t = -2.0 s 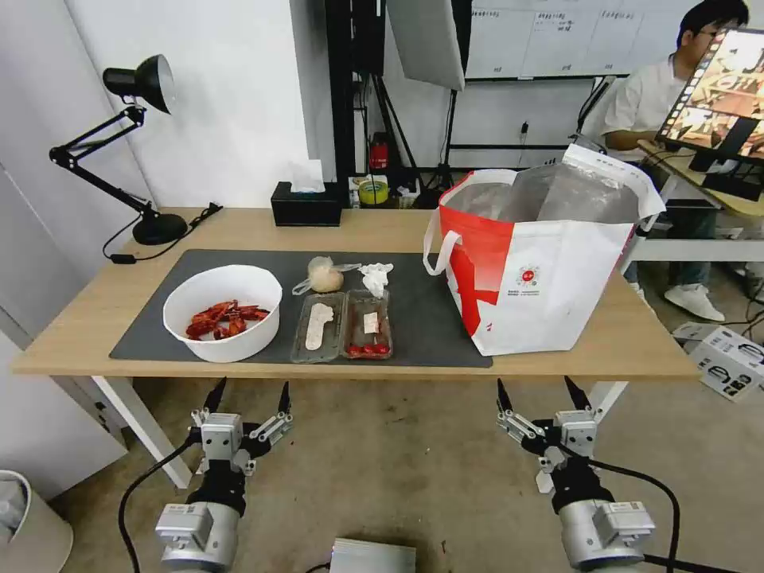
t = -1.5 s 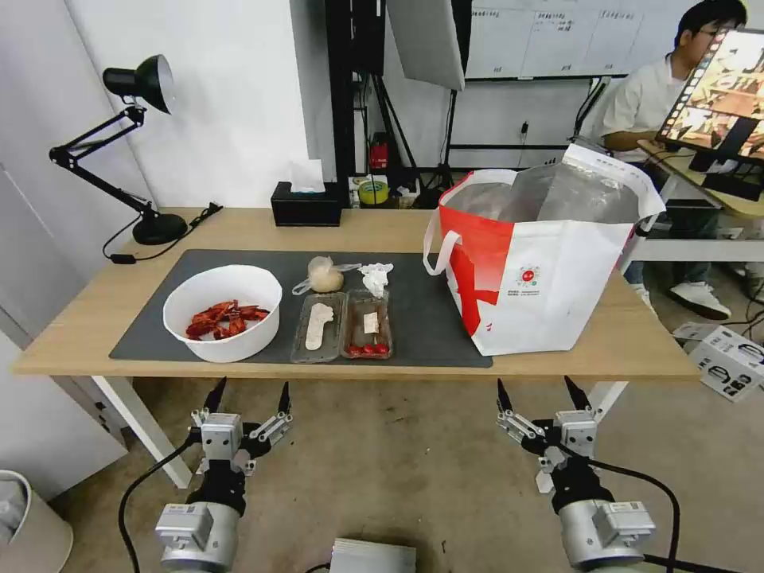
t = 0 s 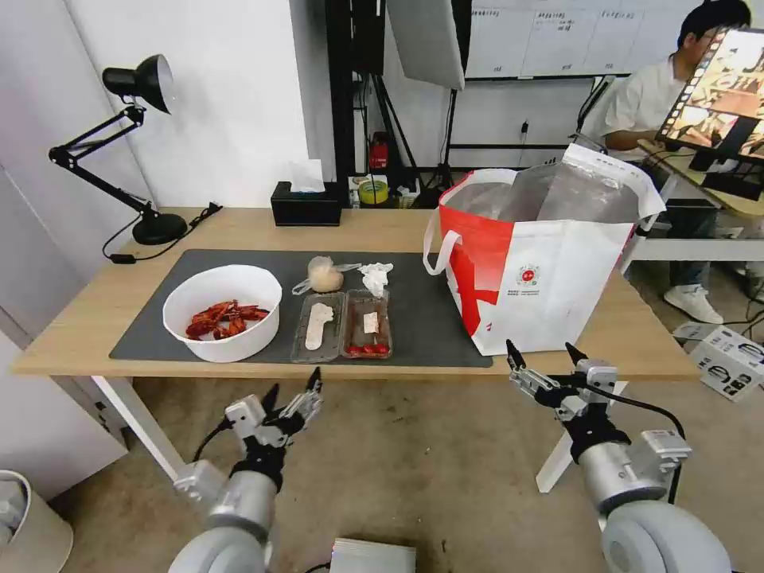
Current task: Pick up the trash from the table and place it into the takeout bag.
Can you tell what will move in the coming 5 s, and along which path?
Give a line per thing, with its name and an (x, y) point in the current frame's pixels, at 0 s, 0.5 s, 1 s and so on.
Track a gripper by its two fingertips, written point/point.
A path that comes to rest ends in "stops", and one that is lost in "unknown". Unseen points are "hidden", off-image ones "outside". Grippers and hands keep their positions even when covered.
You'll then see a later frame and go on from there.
clear plastic clamshell box with food scraps: (344, 326) (344, 326) (344, 326) (344, 326) (344, 325) (345, 322) (350, 319) (361, 319) (366, 322) stops
robot's left gripper: (277, 388)/(319, 369) (325, 384)/(350, 353) (330, 375)/(351, 344) (330, 369)/(350, 339) (327, 358)/(347, 327) (315, 349)/(336, 319) (315, 336)/(336, 306) (333, 332)/(355, 302) (360, 340)/(382, 313) (362, 333)/(371, 322) (368, 337)/(368, 337)
robot's right gripper: (565, 346)/(508, 344) (555, 345)/(499, 345) (547, 345)/(492, 348) (550, 344)/(494, 346) (554, 343)/(498, 346) (552, 344)/(496, 347) (552, 344)/(496, 347) (554, 343)/(498, 346) (559, 343)/(502, 345) (554, 343)/(498, 345) (527, 335)/(480, 333)

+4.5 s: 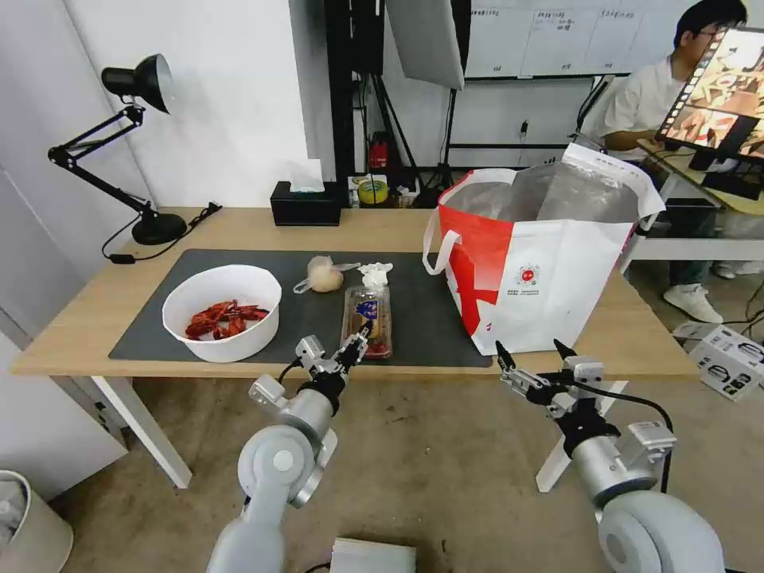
robot's left gripper: (362, 333)/(371, 322) (368, 337)/(368, 337) (365, 335)/(365, 335) (365, 335)/(365, 335) (360, 334)/(360, 334) (359, 335)/(359, 335) (362, 334)/(362, 334) (362, 334)/(362, 333) (358, 334)/(358, 333) (323, 331)/(333, 324) (261, 344)/(301, 342)
robot's right gripper: (554, 343)/(498, 345) (527, 335)/(480, 333) (477, 333)/(441, 325) (452, 312)/(421, 302) (420, 317)/(389, 306) (401, 319)/(375, 309) (392, 318)/(375, 312) (383, 320)/(377, 318) (379, 321)/(379, 321) (379, 319)/(379, 319) (383, 313)/(383, 313)

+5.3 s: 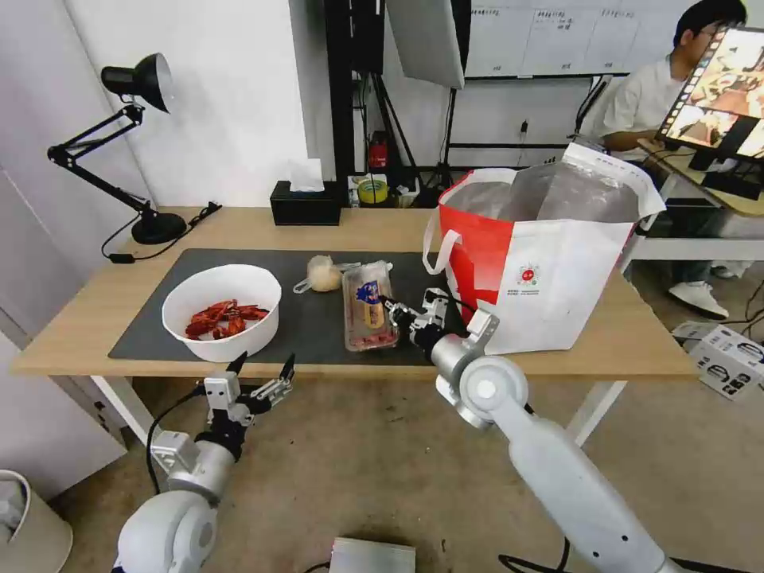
clear plastic clamshell box with food scraps: (370, 307) (369, 233) (443, 122) (502, 139) (530, 158) (538, 179) hidden hidden hidden hidden hidden
robot's left gripper: (246, 354)/(295, 355) (235, 367)/(286, 370) (240, 375)/(290, 377) (247, 378)/(298, 380) (250, 377)/(301, 381) (252, 380)/(303, 384) (256, 381)/(307, 385) (256, 382)/(306, 386) (252, 378)/(304, 383) (251, 376)/(303, 381) (240, 379)/(293, 384)
robot's right gripper: (381, 301)/(381, 301) (382, 243)/(382, 243) (464, 115)/(464, 115) (533, 128)/(533, 128) (551, 150)/(551, 149) (556, 177)/(556, 177) (564, 185)/(557, 175) (565, 188)/(543, 160) (494, 182)/(458, 170) (519, 286)/(463, 300) (511, 362)/(458, 373)

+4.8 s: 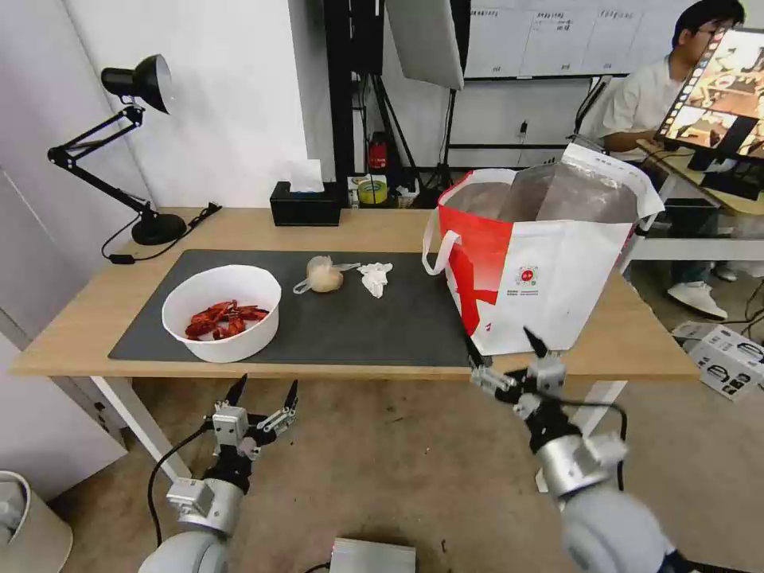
crumpled white tissue: (375, 277) (375, 277) (375, 277) (375, 277) (375, 277) (375, 277) (375, 277) (375, 277) (376, 277) (377, 276) (370, 257)
robot's left gripper: (244, 378)/(296, 383) (238, 380)/(291, 385) (238, 380)/(291, 385) (238, 380)/(291, 385) (242, 380)/(294, 385) (239, 379)/(291, 384) (232, 378)/(285, 382) stops
robot's right gripper: (523, 331)/(468, 343) (506, 386)/(454, 395) (507, 387)/(454, 395) (497, 362)/(445, 369) (445, 302)/(400, 302) (424, 269)/(381, 270) (402, 268)/(361, 270) (395, 270)/(363, 272) (382, 273)/(368, 275) (377, 275)/(376, 275) (366, 263)/(365, 263)

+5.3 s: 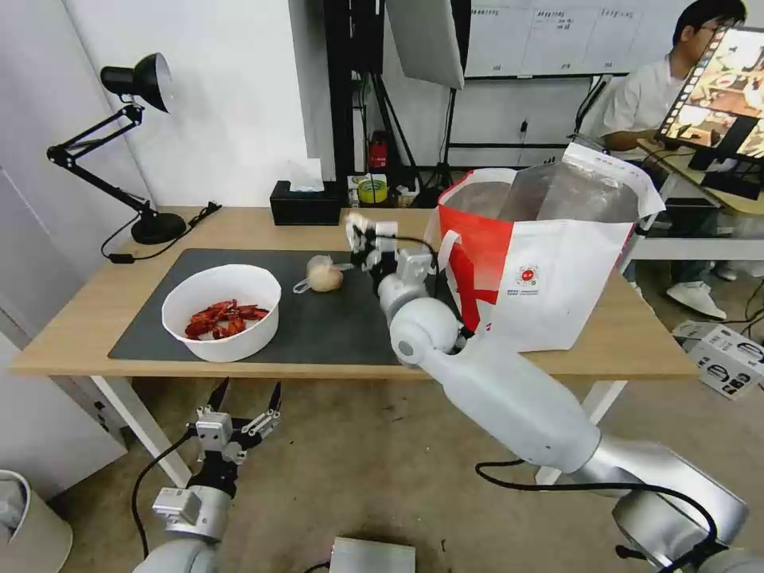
crumpled white tissue: (359, 229) (415, 156) (510, 154) (510, 169) hidden hidden hidden hidden hidden hidden hidden
robot's left gripper: (227, 381)/(281, 384) (227, 384)/(281, 387) (234, 386)/(288, 390) (236, 387)/(290, 391) (237, 386)/(290, 390) (239, 388)/(292, 392) (240, 390)/(294, 394) (243, 392)/(297, 396) stops
robot's right gripper: (355, 230)/(355, 230) (410, 157)/(409, 157) (514, 146)/(514, 146) (525, 159)/(510, 155) (542, 177)/(497, 162) (543, 191)/(498, 159) (540, 201)/(502, 161) (540, 188)/(504, 144) (533, 195)/(509, 143) (548, 194)/(527, 141) (522, 152)/(495, 97)

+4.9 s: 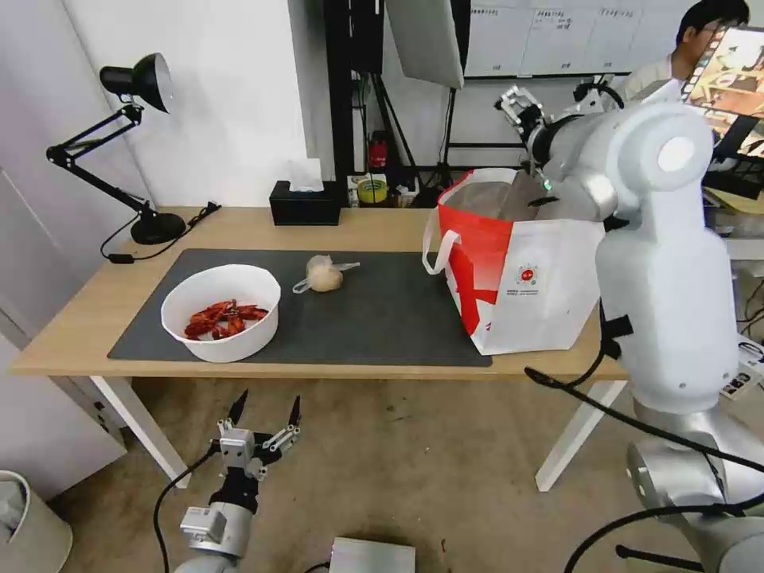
robot's left gripper: (246, 394)/(300, 399) (240, 390)/(294, 395) (240, 386)/(294, 391) (241, 387)/(296, 392) (239, 388)/(294, 392) (236, 390)/(291, 393) (233, 391)/(288, 394) (232, 391)/(287, 394) (229, 393)/(284, 396) (225, 394)/(280, 396) (222, 392)/(277, 393)
robot's right gripper: (526, 168)/(501, 112) (497, 132)/(444, 117) (524, 212)/(460, 238) (560, 320)/(494, 333) (546, 388)/(487, 393) (540, 393)/(482, 396) (517, 377)/(462, 382) (466, 320)/(417, 328) (415, 287)/(370, 295) (374, 285)/(333, 295) (349, 275)/(309, 285)

